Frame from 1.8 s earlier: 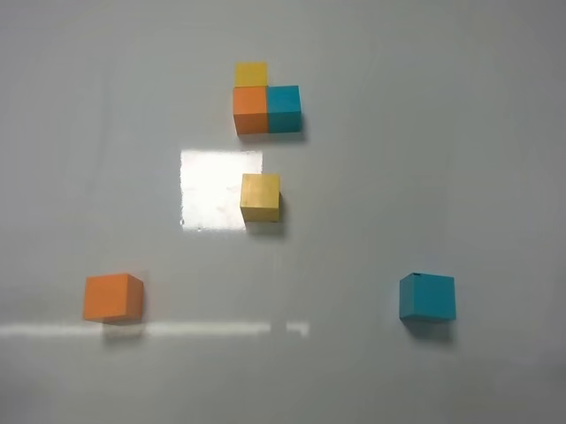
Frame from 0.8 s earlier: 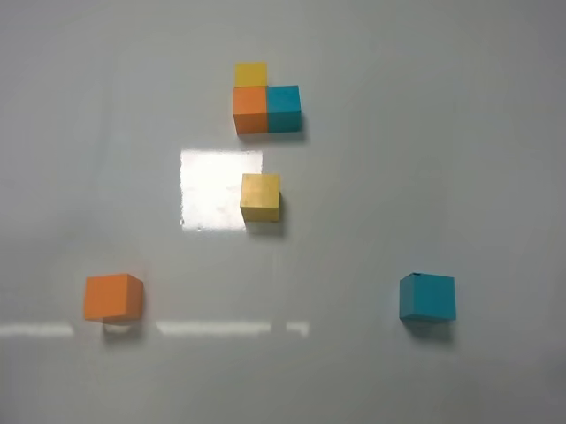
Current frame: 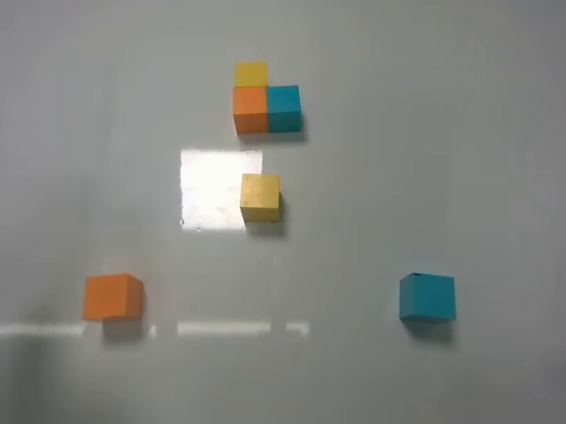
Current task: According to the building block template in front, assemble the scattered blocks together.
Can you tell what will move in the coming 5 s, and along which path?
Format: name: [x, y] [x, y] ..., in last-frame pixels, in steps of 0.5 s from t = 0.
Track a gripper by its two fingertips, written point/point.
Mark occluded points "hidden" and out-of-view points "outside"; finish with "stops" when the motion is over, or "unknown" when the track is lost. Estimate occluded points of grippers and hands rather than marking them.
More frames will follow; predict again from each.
orange cube: [113, 298] [113, 298] [113, 298] [145, 285] [186, 268] [236, 261] [258, 267] [256, 269] [252, 269] stops
left gripper: outside [50, 259]/[33, 334] [96, 259]/[83, 330] [144, 253]/[132, 315] [191, 243]/[181, 295] [240, 236]/[236, 285] [262, 242]/[259, 291] [261, 245]/[258, 293] [256, 241]/[252, 296] [240, 201]/[240, 284] [202, 99]/[210, 196]

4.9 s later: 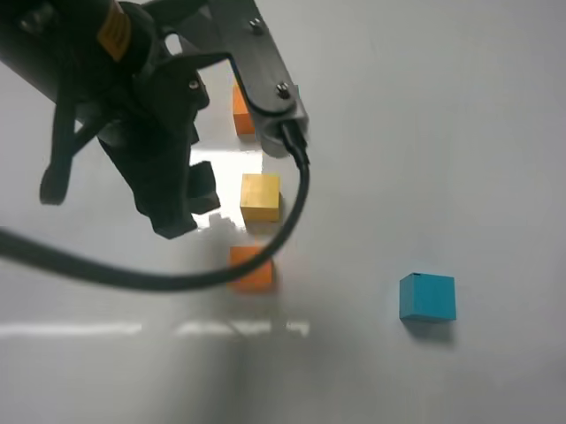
right gripper: outside outside outside outside outside outside [540, 251]/[532, 331] [511, 252]/[504, 333] [462, 254]/[456, 335] [415, 256]/[411, 337] [423, 263]/[424, 323]

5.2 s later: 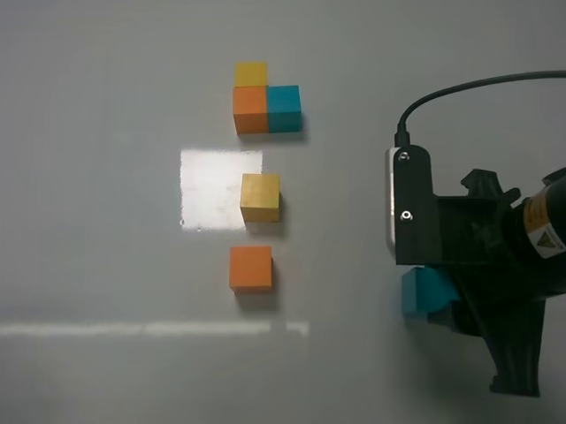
orange cube: [251, 269] [251, 269] [251, 269] [251, 269] [248, 269] [242, 270] [235, 271] [232, 271] stops
teal cube: [430, 291] [388, 279] [347, 267] [305, 254] [294, 255] [285, 266] [277, 274] [274, 276] stops
right gripper: [426, 265]/[429, 318] [386, 252]/[387, 304] [345, 239]/[346, 290] [304, 227]/[304, 275] [294, 228]/[293, 276] [285, 238]/[284, 285] [278, 246]/[274, 293] [272, 241]/[265, 296] [267, 231]/[255, 298] [262, 221]/[246, 300] [259, 228]/[244, 306]

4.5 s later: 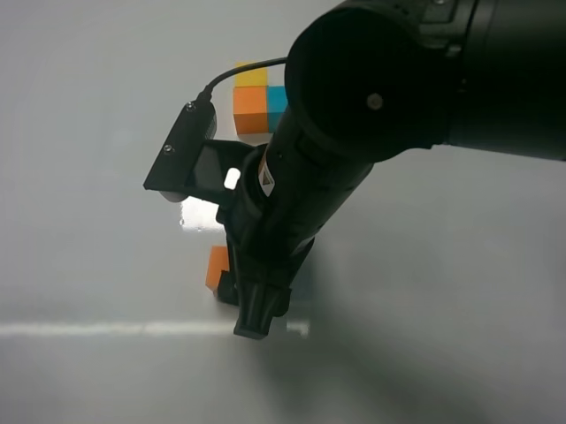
orange cube: [230, 271] [229, 272] [228, 273] [228, 275] [232, 281] [262, 250] [269, 244] [257, 241] [252, 246] [248, 249] [247, 253]
teal cube: [272, 277] [271, 278] [270, 279] [269, 283] [273, 288] [302, 252] [309, 245] [297, 244] [292, 249] [289, 252] [287, 256]
right gripper: [262, 221]/[246, 300] [259, 228]/[243, 306] [256, 235]/[241, 310] [252, 247]/[238, 303] [257, 258]/[249, 304] [283, 227]/[280, 273] [288, 220]/[287, 267] [279, 218]/[275, 265] [274, 223]/[268, 270] [270, 226]/[264, 273] [268, 229]/[262, 276]

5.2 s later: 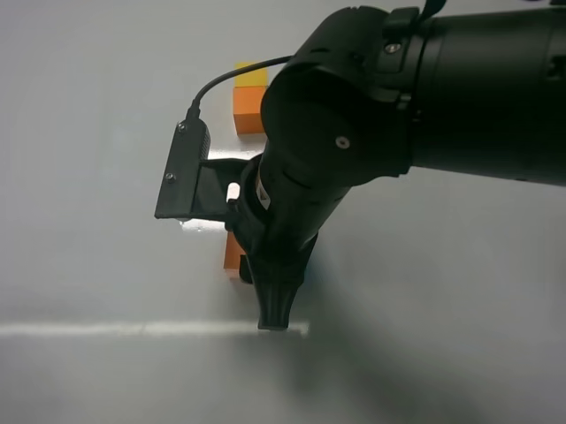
yellow cube: hidden hidden [260, 197] [260, 197] [260, 197] [260, 197] [260, 197] [260, 198] [259, 205] [255, 218] [254, 225]
right gripper: [267, 231]/[262, 278] [266, 232]/[261, 279] [273, 228]/[269, 289] [275, 217]/[271, 296] [278, 192]/[270, 276] [264, 123]/[251, 204] [266, 151]/[261, 168] [276, 156]/[274, 164] [267, 172]/[265, 179] [259, 184]/[258, 192] [256, 186]/[254, 194]

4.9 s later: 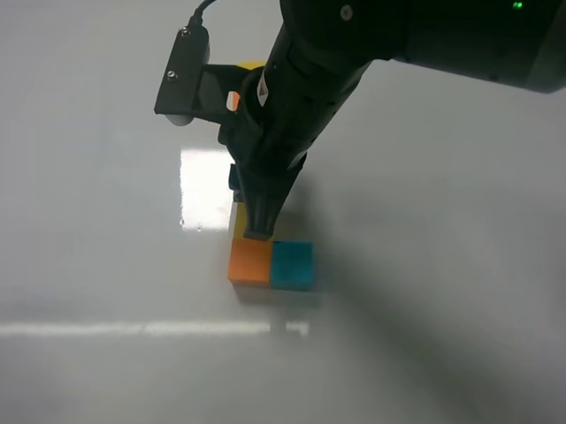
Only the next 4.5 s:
right gripper: [255, 192]/[253, 200] [264, 156]/[263, 164] [373, 135]/[372, 143] [507, 118]/[507, 126] outside outside outside outside outside outside

